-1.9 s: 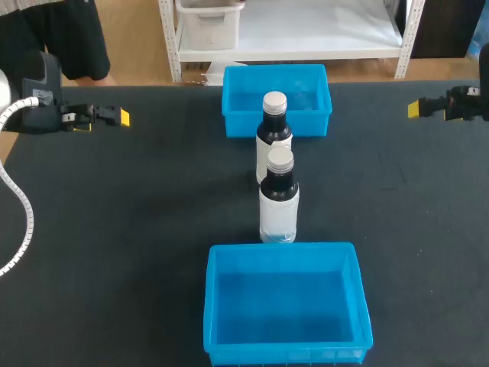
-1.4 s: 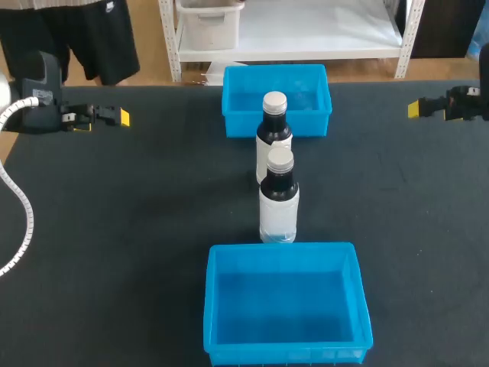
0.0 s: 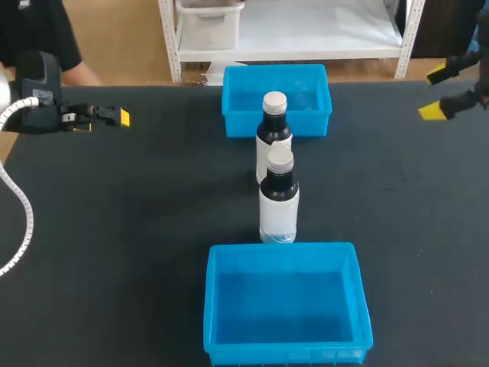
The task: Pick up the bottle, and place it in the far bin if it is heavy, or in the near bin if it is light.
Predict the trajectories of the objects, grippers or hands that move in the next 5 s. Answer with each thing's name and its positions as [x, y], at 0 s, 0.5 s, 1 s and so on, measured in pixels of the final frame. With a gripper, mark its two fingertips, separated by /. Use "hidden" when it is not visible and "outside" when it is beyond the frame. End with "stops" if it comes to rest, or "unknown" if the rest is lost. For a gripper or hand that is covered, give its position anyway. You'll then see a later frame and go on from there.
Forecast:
dark bottle with white label: [279, 199] [279, 199] [279, 199] [279, 199] [279, 199] [279, 199] [279, 199] [279, 198] [279, 197] [283, 193] [305, 175]
robot's right gripper: [421, 114]/[427, 82] [380, 146]/[379, 112] [345, 175]/[341, 138] [307, 191]/[301, 156] [287, 192]/[284, 158] [277, 193]/[273, 159] [274, 194]/[269, 161] [271, 190]/[268, 164] [269, 185]/[267, 169] [271, 182]/[268, 166] [293, 160]/[292, 144]

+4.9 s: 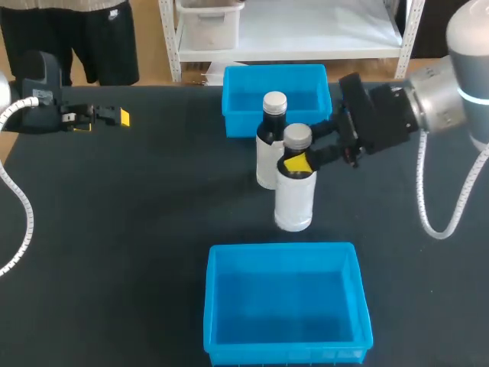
dark bottle with white label: [296, 180] [343, 155] [391, 129] [422, 95] [390, 53] [340, 36] [298, 38] [270, 48] [256, 63] [253, 73] [251, 76]
robot's right gripper: [285, 165]/[284, 149] [335, 142]/[335, 126] [386, 115]/[388, 100] [417, 74]/[419, 61] [385, 33]/[386, 19] [336, 16]/[335, 3] [290, 21]/[289, 8] [261, 33]/[262, 19] [245, 48]/[247, 35] [243, 57]/[246, 45] [240, 62]/[244, 51]

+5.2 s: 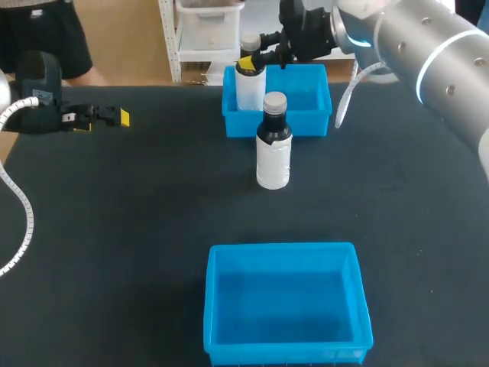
dark bottle with torn white label: [274, 142] [274, 142] [274, 142] [274, 142] [274, 142] [274, 142] [274, 142] [274, 142] [274, 142] [274, 142] [286, 139]
robot's right gripper: [240, 63]/[244, 51] [251, 60]/[259, 36] [319, 54]/[319, 33] [390, 50]/[383, 30] [400, 74]/[385, 54] [351, 99]/[340, 75] [307, 121]/[296, 96] [290, 131]/[280, 108] [273, 131]/[265, 108] [268, 132]/[263, 111] [266, 127]/[263, 116]

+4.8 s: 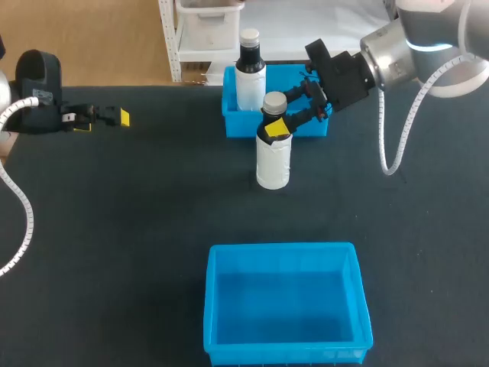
dark bottle with torn white label: [274, 142] [304, 133] [334, 124] [362, 117] [382, 119] [362, 150] [315, 200] [268, 250] [249, 269] stops
robot's right gripper: [267, 132]/[262, 114] [268, 125]/[265, 114] [300, 103]/[298, 93] [363, 91]/[361, 81] [395, 94]/[389, 80] [352, 136]/[342, 115] [282, 213]/[267, 189] [244, 256]/[228, 233] [245, 265]/[230, 245] [248, 269]/[233, 249] [259, 279]/[229, 239]

